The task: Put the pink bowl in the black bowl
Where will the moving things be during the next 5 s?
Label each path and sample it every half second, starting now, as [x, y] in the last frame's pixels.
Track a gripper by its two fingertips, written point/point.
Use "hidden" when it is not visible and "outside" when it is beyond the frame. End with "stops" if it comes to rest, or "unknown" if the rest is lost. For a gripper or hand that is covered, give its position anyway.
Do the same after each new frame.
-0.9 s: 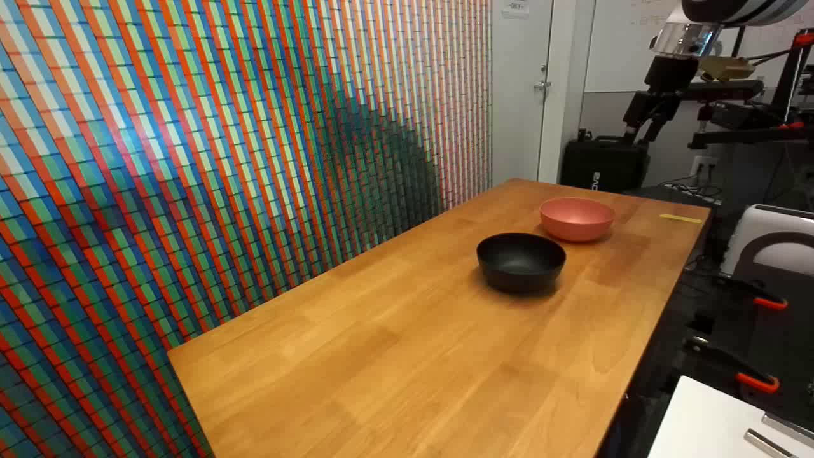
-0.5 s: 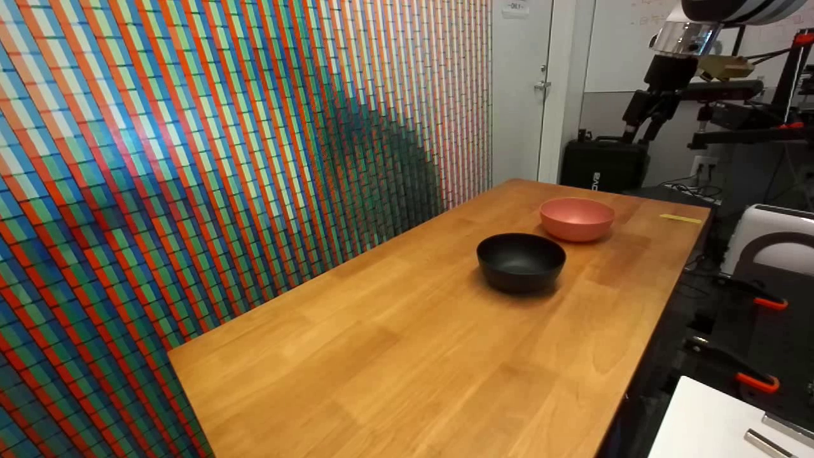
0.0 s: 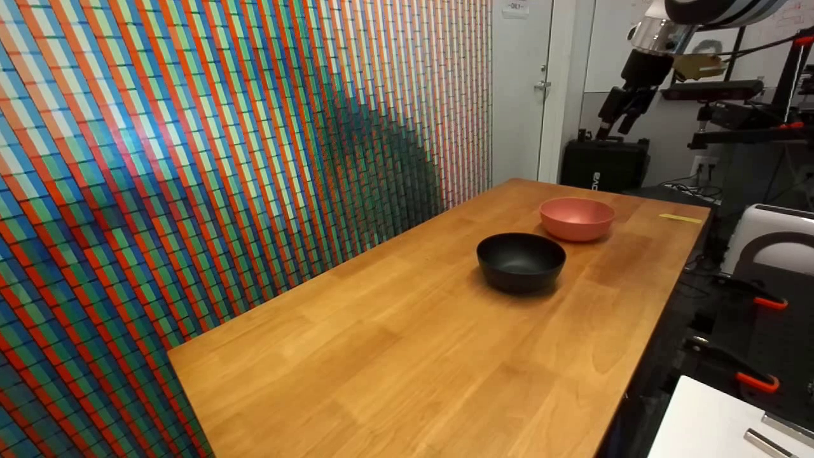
pink bowl: [576, 219] [576, 219] [577, 219] [577, 220] [577, 220] [575, 219] [561, 218] [538, 215] [525, 209] [526, 225] [526, 236]
gripper: [623, 135]/[603, 141] [583, 160]/[564, 170] [579, 196]/[560, 210] [573, 214]/[554, 228] [568, 232]/[558, 240] [562, 232]/[561, 233] [546, 226]/[545, 227] [523, 229]/[522, 230] [515, 217]/[515, 218] [525, 240]/[525, 241] [527, 250]/[527, 252]

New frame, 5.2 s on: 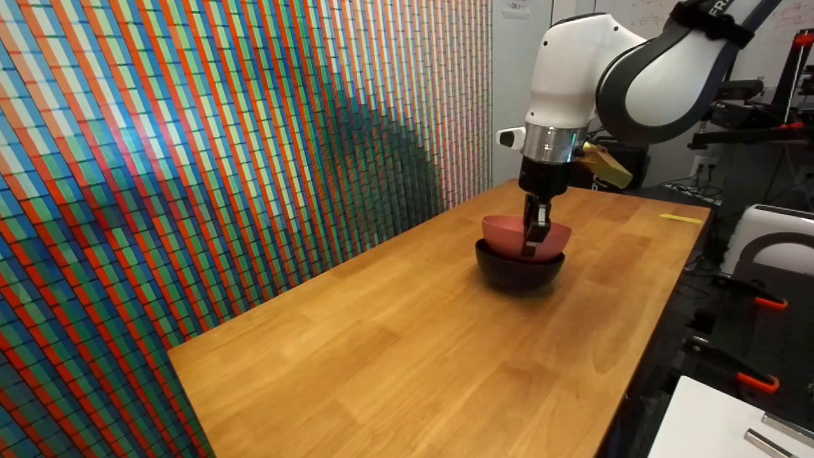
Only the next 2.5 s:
pink bowl: [525, 238] [521, 254] [519, 261] stops
gripper: [527, 254]/[527, 256] [526, 258]/[528, 267] [515, 229]/[521, 252] [510, 179]/[510, 200] [529, 141]/[518, 154] [537, 120]/[520, 129]

